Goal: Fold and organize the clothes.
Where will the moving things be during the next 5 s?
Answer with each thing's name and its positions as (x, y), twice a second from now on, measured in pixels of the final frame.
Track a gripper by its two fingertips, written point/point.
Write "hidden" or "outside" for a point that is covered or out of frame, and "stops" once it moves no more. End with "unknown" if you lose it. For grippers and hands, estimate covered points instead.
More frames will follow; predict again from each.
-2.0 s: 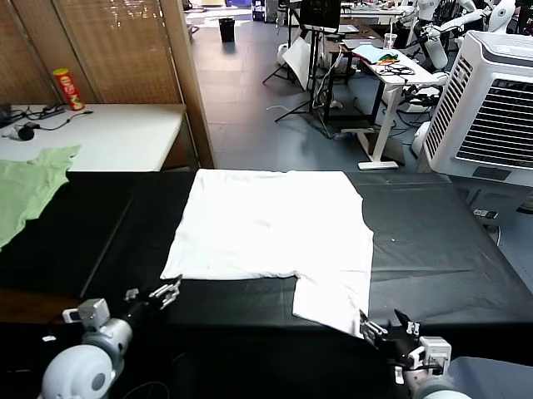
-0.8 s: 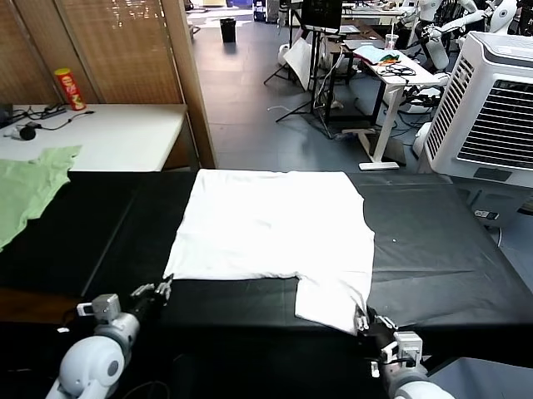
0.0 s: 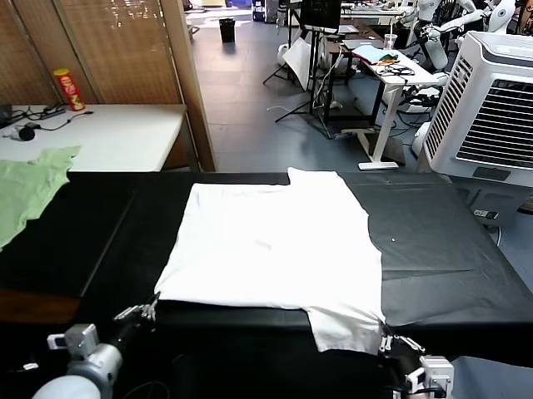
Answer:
white printed T-shirt: (284, 251) (283, 238) (279, 231) (276, 225) (275, 227) (276, 233) (277, 239) (277, 245) (275, 249) stops
robot's left gripper: (161, 295)/(164, 295) (165, 262)/(168, 261) (167, 242)/(170, 242) (168, 237)/(172, 237) (153, 252)/(182, 250) (162, 261)/(177, 260) (165, 273)/(167, 273) (159, 300)/(162, 300) (131, 298)/(165, 297) (149, 229)/(179, 226) (165, 200)/(191, 198)
robot's right gripper: (380, 315)/(377, 314) (375, 260)/(372, 260) (364, 229)/(362, 229) (361, 231)/(347, 231) (379, 259)/(352, 262) (365, 266)/(362, 266) (379, 284)/(377, 284) (383, 310)/(371, 311) (402, 280)/(368, 283) (392, 200)/(361, 201) (362, 186)/(336, 186)

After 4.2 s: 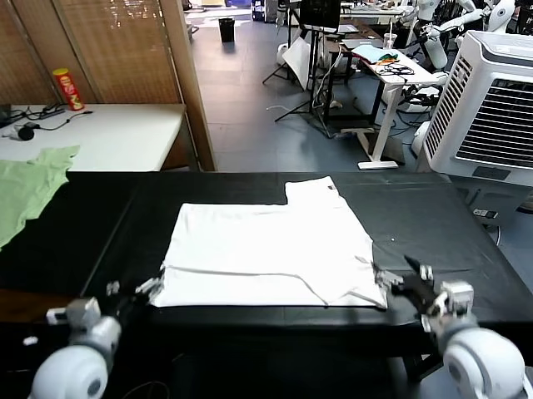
white printed T-shirt: (275, 251) (275, 251) (275, 251) (275, 251) (274, 251) (271, 249) (269, 253) (269, 266) (268, 272) stops
robot's left gripper: (135, 273)/(168, 270) (159, 209)/(187, 207) (164, 204)/(189, 202) (169, 206)/(193, 203) (179, 207)/(195, 206) (185, 203)/(187, 203) (174, 209)/(176, 209) (166, 241)/(168, 241) (161, 268)/(164, 269) (146, 273)/(170, 277) (149, 249)/(178, 246)
robot's right gripper: (403, 244)/(370, 247) (377, 189)/(349, 190) (353, 191)/(329, 190) (351, 199)/(327, 199) (340, 201)/(331, 200) (338, 192)/(336, 192) (352, 198)/(350, 198) (362, 233)/(359, 233) (361, 261)/(358, 262) (387, 249)/(358, 253) (385, 234)/(356, 235)

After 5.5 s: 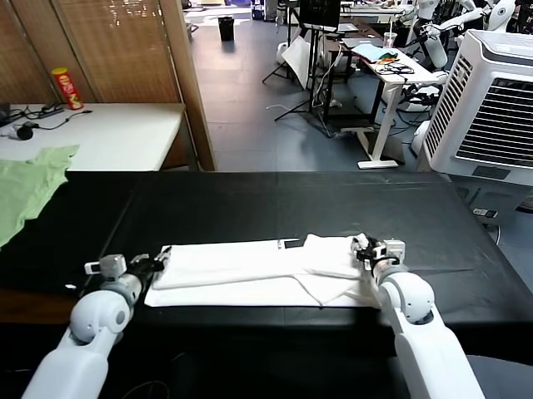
white printed T-shirt: (267, 273) (265, 270) (263, 268) (263, 268) (263, 268) (265, 268) (213, 265) (210, 265) (226, 267) (236, 268) (238, 268)
robot's left gripper: (158, 250)/(176, 249) (168, 239)/(171, 239) (152, 226)/(170, 227) (148, 243)/(176, 239) (152, 264)/(179, 260) (165, 262)/(172, 262) (130, 254)/(133, 254) (122, 249)/(126, 250) (227, 256)/(230, 256) (270, 253)/(274, 253) (284, 258)/(299, 260)
robot's right gripper: (366, 238)/(354, 238) (366, 241)/(364, 241) (380, 242)/(355, 241) (386, 246)/(356, 246) (388, 245)/(356, 246) (390, 244)/(358, 244) (397, 242)/(365, 241) (404, 247)/(371, 246) (411, 252)/(377, 250) (408, 254)/(375, 251) (387, 246)/(355, 246)

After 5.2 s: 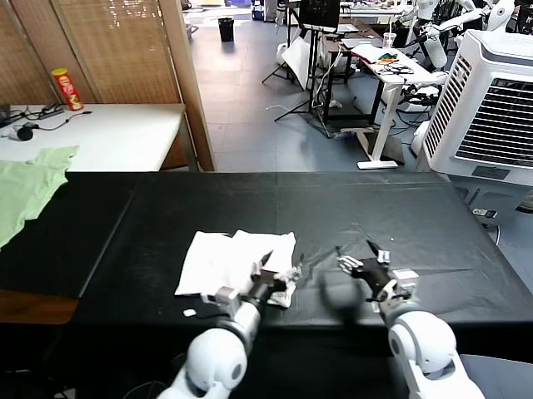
white printed T-shirt: (238, 268) (239, 268) (239, 267) (240, 267) (240, 266) (172, 254) (169, 252) (192, 254) (211, 260) (218, 261) (221, 259)
robot's left gripper: (284, 256)/(310, 260) (206, 240)/(237, 244) (187, 242)/(215, 239) (189, 258)/(211, 249) (201, 260)/(203, 258) (153, 249)/(156, 249) (89, 205)/(93, 206) (217, 250)/(220, 251) (241, 242)/(270, 257) (218, 240)/(251, 255) (201, 246)/(235, 259)
robot's right gripper: (370, 242)/(340, 245) (308, 247)/(281, 259) (315, 240)/(286, 248) (329, 228)/(298, 234) (332, 226)/(300, 231) (351, 233)/(318, 238) (348, 236)/(316, 241) (339, 246)/(307, 251) (304, 261)/(275, 264) (281, 265)/(255, 264) (272, 262)/(261, 259)

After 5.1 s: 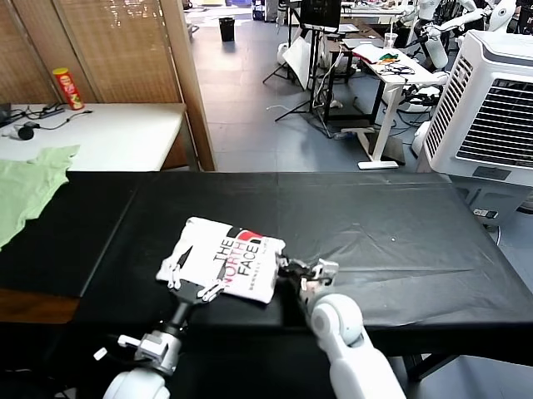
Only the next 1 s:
white printed T-shirt: (222, 259) (239, 253) (239, 253)
robot's left gripper: (198, 248)/(233, 260) (180, 256)/(215, 264) (162, 269)/(198, 273)
robot's right gripper: (273, 258)/(268, 257) (299, 227)/(287, 229) (354, 243)/(320, 247)

